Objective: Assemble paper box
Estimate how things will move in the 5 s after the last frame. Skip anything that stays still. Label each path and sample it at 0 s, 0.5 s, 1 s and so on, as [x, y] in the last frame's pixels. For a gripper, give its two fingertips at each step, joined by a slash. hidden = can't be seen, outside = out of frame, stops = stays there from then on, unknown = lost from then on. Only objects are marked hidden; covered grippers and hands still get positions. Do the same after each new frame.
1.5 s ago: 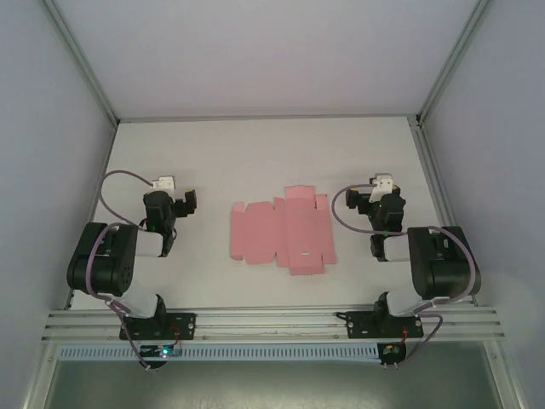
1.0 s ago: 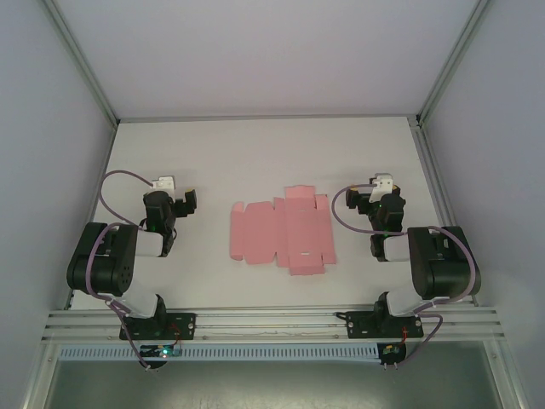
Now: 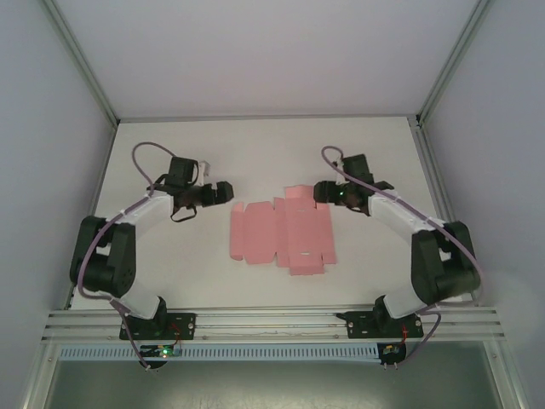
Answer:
pink paper box: [285, 231] [286, 228] [288, 225] [289, 221] [289, 206] [292, 167] [303, 171] [303, 170] [303, 182] [295, 212] [290, 231]
robot's left gripper: [207, 197]/[231, 192] [227, 222]/[246, 217] [246, 220]/[253, 218] [252, 204]/[254, 203] [254, 188]/[254, 188] [250, 172]/[250, 173] [244, 175]/[244, 175] [236, 173]/[237, 174] [210, 182]/[237, 192] [258, 175]/[265, 182] [260, 192]/[260, 192]
robot's right gripper: [316, 191]/[335, 192] [311, 212]/[321, 213] [310, 207]/[319, 209] [312, 210]/[321, 212] [314, 189]/[334, 189] [331, 186]/[345, 177] [334, 180]/[337, 172] [337, 179]/[337, 178] [309, 196]/[310, 195] [308, 204]/[308, 203] [309, 196]/[311, 191]

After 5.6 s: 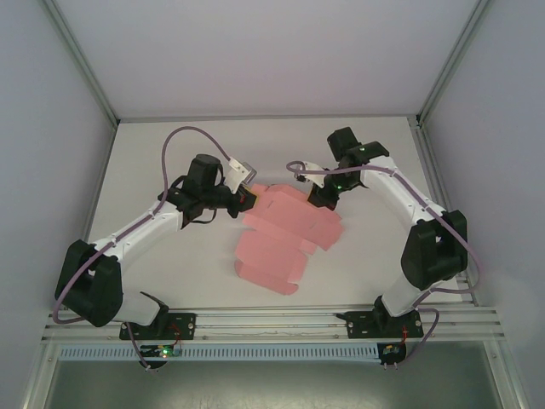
pink paper box: [286, 236] [289, 235] [291, 228] [288, 226] [286, 224] [283, 222] [289, 220] [293, 216] [296, 215] [297, 215] [288, 203]
robot's left gripper: [259, 196]/[259, 196] [239, 180]/[262, 191] [244, 172]/[267, 179] [250, 156]/[271, 167] [266, 183]/[283, 196] [270, 174]/[292, 183] [220, 180]/[244, 181] [235, 188]/[253, 186] [255, 189]/[269, 193] [255, 188]/[267, 192] [244, 189]/[261, 197]
robot's right gripper: [307, 200]/[307, 200] [307, 203]/[307, 203] [307, 194]/[307, 194] [308, 194]/[308, 194] [305, 196]/[305, 196] [307, 192]/[307, 192] [322, 194]/[322, 194] stops

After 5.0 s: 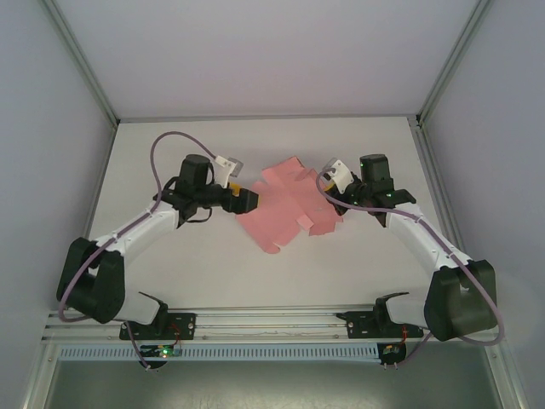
pink paper box: [288, 203] [286, 205] [286, 208] [292, 215] [298, 222] [300, 216] [303, 214] [307, 218] [308, 222] [308, 225] [307, 229]
robot's left gripper: [244, 189]/[261, 197] [260, 176]/[267, 180] [261, 184]/[261, 184] [273, 198]/[273, 198] [287, 205]/[287, 205] [276, 193]/[285, 202] [246, 174]/[272, 191] [221, 176]/[246, 177] [250, 181]/[267, 187] [268, 194]/[276, 203] [280, 204]/[286, 213]
robot's right gripper: [322, 190]/[322, 190] [318, 190]/[318, 190] [319, 191]/[319, 191] [325, 186]/[325, 186] [319, 192]/[319, 192] [321, 186]/[321, 186] [318, 180]/[318, 180] [310, 192]/[310, 192] [308, 195]/[308, 195] [309, 198]/[309, 198] [308, 201]/[308, 201]

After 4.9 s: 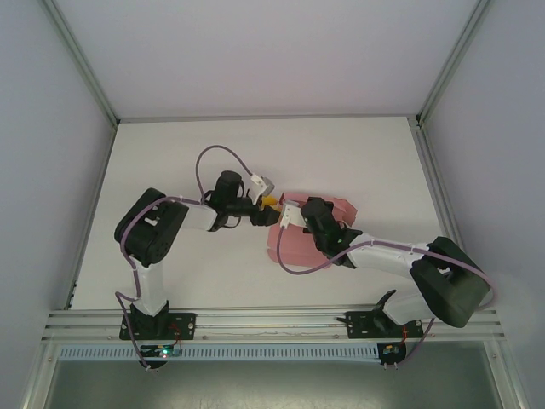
pink paper box: [307, 228] [306, 229] [295, 229] [297, 232] [297, 233] [296, 232] [295, 232] [285, 215] [272, 210] stops
robot's left gripper: [278, 202]/[285, 212] [282, 202]/[291, 213] [285, 198]/[286, 198] [280, 200]/[281, 201] [274, 200]/[278, 202] [269, 195]/[280, 199] [281, 199]/[281, 199] [276, 185]/[276, 185] [245, 183]/[246, 183] [244, 182]/[245, 182] [249, 184]/[250, 184]
robot's right gripper: [308, 200]/[308, 200] [306, 204]/[306, 204] [302, 206]/[302, 206] [301, 209]/[302, 209] [301, 209]/[301, 209] [301, 210]/[301, 210] [302, 210]/[302, 210] [294, 216]/[308, 188] [310, 176]/[342, 155] [297, 191]/[322, 169] [288, 183]/[315, 166]

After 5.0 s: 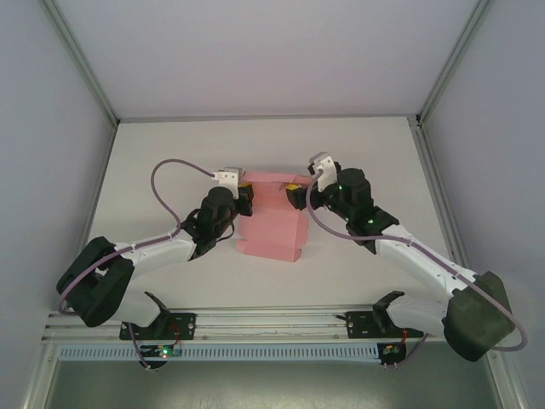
pink paper box: [273, 214] [269, 205] [266, 205] [266, 203] [267, 209] [268, 209] [268, 212] [267, 214] [264, 211] [266, 209] [269, 206]
robot's left gripper: [249, 184]/[250, 184] [239, 177]/[240, 177] [235, 178]/[236, 178] [236, 176]/[236, 176] [241, 181]/[241, 181] [240, 181]/[240, 181] [243, 182]/[244, 182] [247, 183]/[248, 183] [239, 181]/[239, 181] stops
robot's right gripper: [289, 183]/[315, 166] [310, 193]/[338, 180] [313, 201]/[340, 187] [304, 192]/[330, 177] [285, 185]/[312, 167] [301, 184]/[330, 168] [298, 194]/[325, 178] [279, 193]/[305, 175] [317, 181]/[348, 164] [302, 188]/[313, 177] [275, 200]/[285, 188]

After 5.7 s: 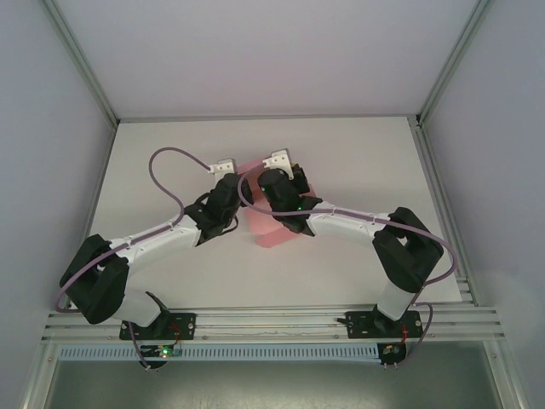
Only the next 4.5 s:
pink paper box: [275, 202] [272, 207] [269, 211] [249, 209] [232, 200] [241, 206] [251, 211] [255, 213] stops
robot's left gripper: [241, 182]/[242, 182] [241, 184]/[241, 184] [242, 181]/[243, 181] [268, 167]/[268, 168] [273, 213]/[272, 214] [294, 230]/[276, 236] [319, 182]/[306, 213] [186, 164]/[219, 164] [209, 190]/[232, 192] [229, 196]/[232, 197]
robot's right gripper: [291, 164]/[292, 164] [286, 163]/[295, 160] [278, 178]/[305, 159] [320, 174]/[344, 167] [336, 185]/[361, 184] [340, 189]/[364, 191] [335, 187]/[359, 185] [289, 182]/[307, 165] [274, 193]/[281, 178] [277, 193]/[278, 191]

